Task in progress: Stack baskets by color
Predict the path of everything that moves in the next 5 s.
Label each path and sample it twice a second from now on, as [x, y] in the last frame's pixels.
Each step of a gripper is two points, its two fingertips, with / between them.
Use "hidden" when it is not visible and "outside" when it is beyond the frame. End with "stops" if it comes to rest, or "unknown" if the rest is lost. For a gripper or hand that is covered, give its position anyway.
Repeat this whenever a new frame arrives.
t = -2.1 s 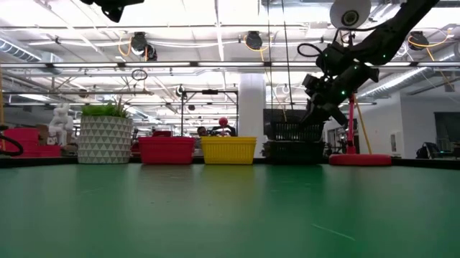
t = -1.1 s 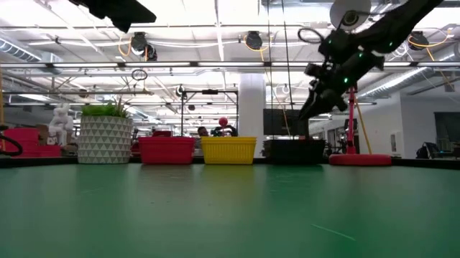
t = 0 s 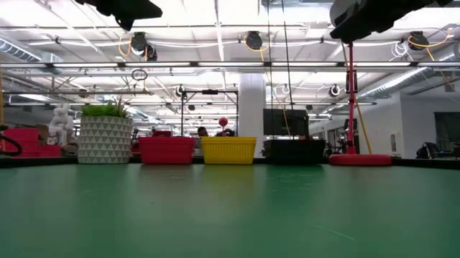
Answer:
robot's left gripper: [162, 13]/[161, 12] [180, 27]/[180, 26] [181, 51]/[180, 51] [166, 69]/[166, 68] [154, 61]/[154, 61] [144, 61]/[144, 61] [126, 59]/[126, 59] [120, 51]/[120, 51] [120, 52]/[120, 52] stops
robot's right gripper: [330, 35]/[330, 36] [345, 57]/[345, 57] [352, 65]/[352, 65] [349, 77]/[349, 77] [348, 77]/[348, 77] [349, 78]/[349, 78] [354, 71]/[354, 71] [358, 64]/[358, 64] [356, 61]/[356, 61] [358, 72]/[358, 72] [367, 74]/[367, 74]

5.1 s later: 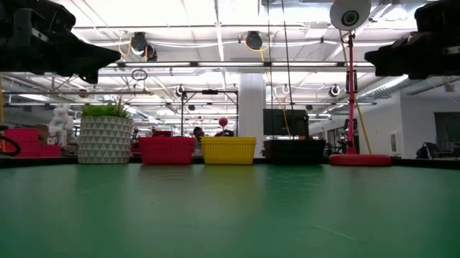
robot's left gripper: [119, 55]/[119, 55] [112, 53]/[112, 53] [102, 53]/[101, 52] [103, 59]/[101, 58] [105, 58]/[105, 58] [101, 57]/[100, 57] stops

